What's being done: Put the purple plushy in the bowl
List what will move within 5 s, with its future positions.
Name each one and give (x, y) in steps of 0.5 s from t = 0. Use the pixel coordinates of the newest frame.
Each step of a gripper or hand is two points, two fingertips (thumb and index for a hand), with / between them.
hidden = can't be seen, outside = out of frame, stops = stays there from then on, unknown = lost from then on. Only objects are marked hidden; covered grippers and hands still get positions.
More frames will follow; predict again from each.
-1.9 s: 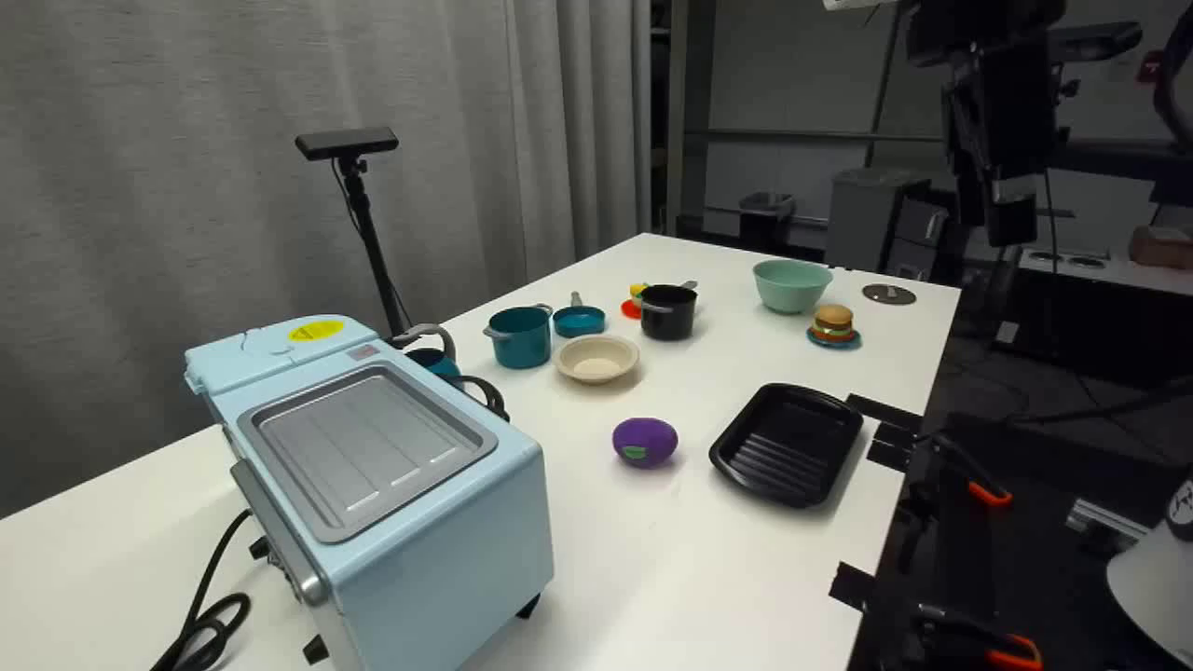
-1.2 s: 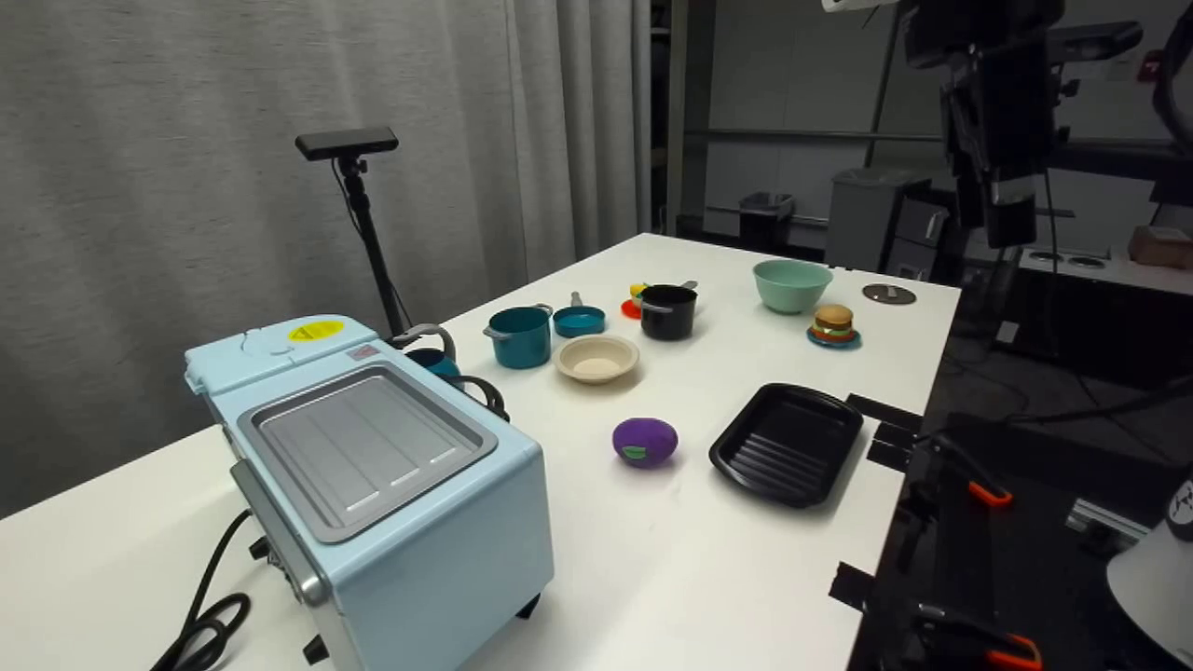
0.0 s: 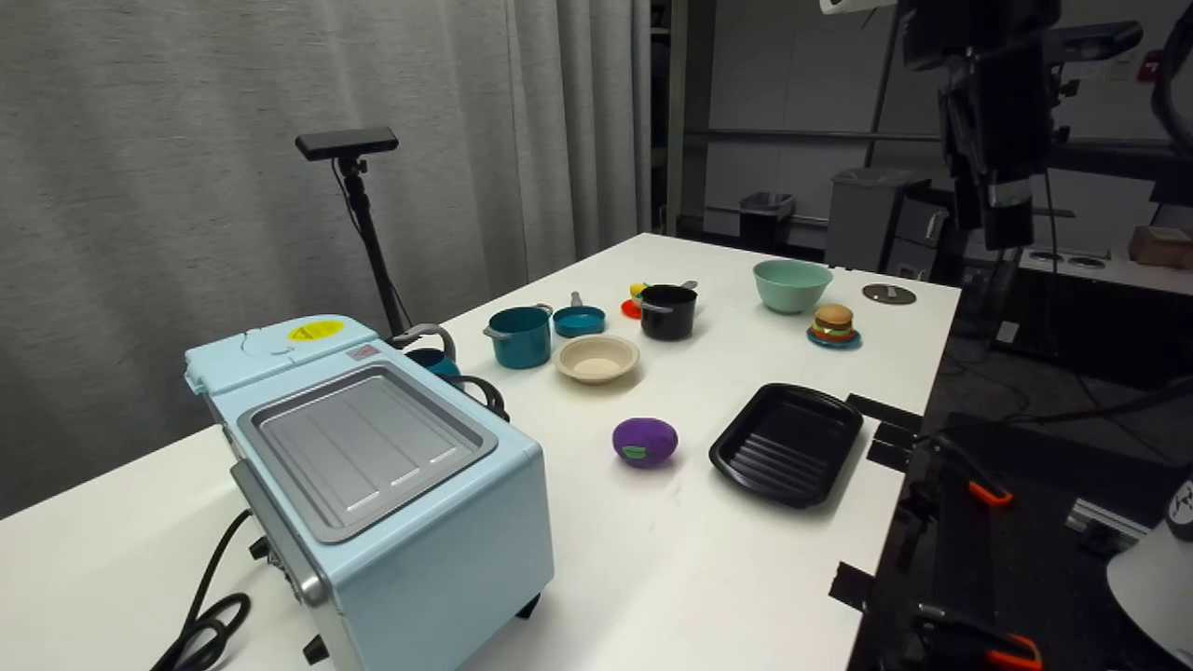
gripper: (975, 225)/(1002, 245) (951, 221)/(972, 242) (905, 211)/(911, 236) (901, 213)/(905, 239) (898, 214)/(902, 240) (787, 139)/(761, 146) (716, 142)/(684, 146) (713, 145)/(682, 152) (684, 250)/(658, 274) (677, 325)/(653, 359) (680, 338)/(657, 373)

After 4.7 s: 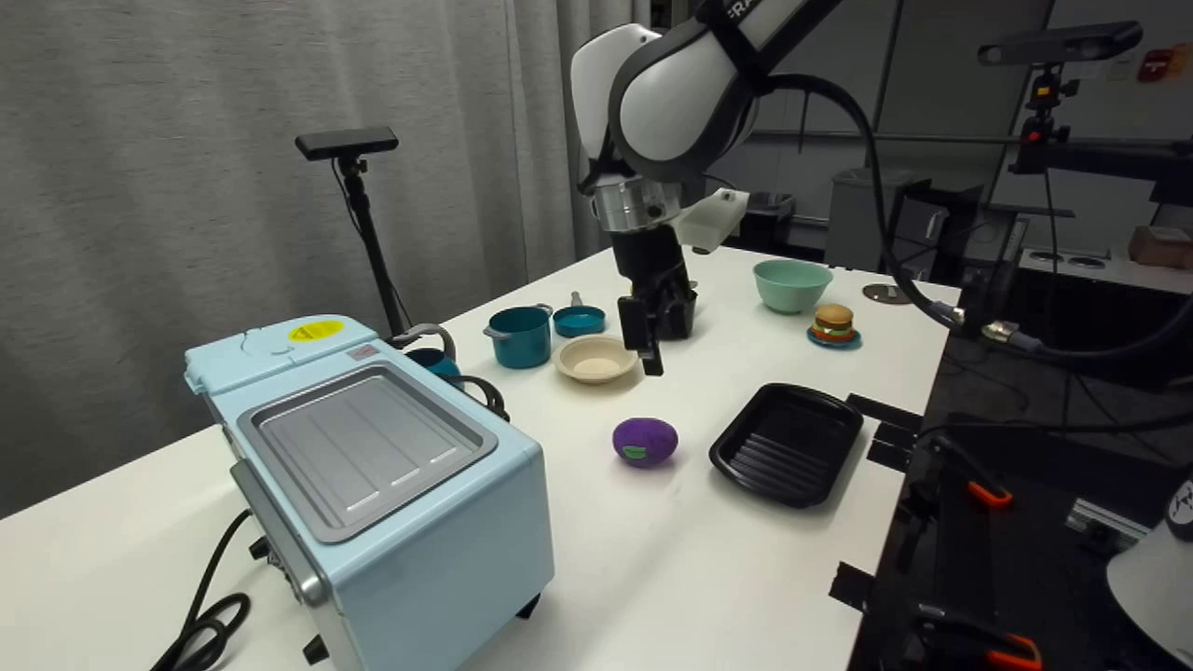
purple plushy: (645, 442) (645, 442) (645, 442) (645, 442) (641, 434) (632, 419) (627, 350) (626, 305) (612, 313) (600, 330) (595, 343)
human hand: outside outside outside outside outside outside (1178, 231)/(1148, 250) (1152, 208)/(1124, 233) (1122, 216)/(1095, 241) outside outside
gripper: (680, 336)/(657, 371) (682, 343)/(661, 380) (671, 378)/(657, 421) (654, 396)/(640, 439) (649, 421)/(637, 455) (634, 413)/(628, 428) (622, 339)/(616, 349) (630, 293)/(622, 301) (617, 302)/(609, 309) (603, 332)/(593, 340) (608, 324)/(578, 348)

